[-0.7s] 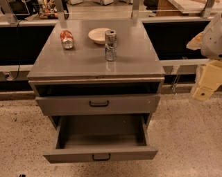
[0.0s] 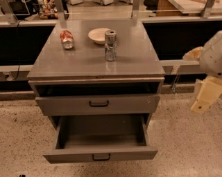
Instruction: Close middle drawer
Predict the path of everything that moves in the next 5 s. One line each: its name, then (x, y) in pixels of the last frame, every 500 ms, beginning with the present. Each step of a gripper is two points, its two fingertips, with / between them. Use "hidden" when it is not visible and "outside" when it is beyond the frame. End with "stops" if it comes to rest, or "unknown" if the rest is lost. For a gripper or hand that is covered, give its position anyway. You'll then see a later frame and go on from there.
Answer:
robot gripper: (183, 58)/(194, 112) (181, 60)/(188, 116) (176, 73)/(182, 127) (169, 92)/(176, 141) (162, 111)/(169, 155) (154, 122)/(161, 159) (137, 143)/(138, 163) (134, 152)/(134, 155) (131, 159)/(131, 161) (128, 164)/(128, 166) (127, 162)/(127, 164)

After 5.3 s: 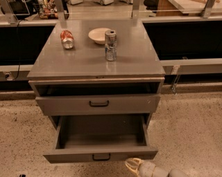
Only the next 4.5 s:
grey drawer with black handle: (101, 139) (101, 135) (101, 129) (101, 123) (101, 119) stops
robot gripper: (126, 161)/(125, 163) (125, 154)/(124, 155) (125, 145)/(124, 147) (125, 135)/(125, 137) (127, 129)/(127, 131) stops

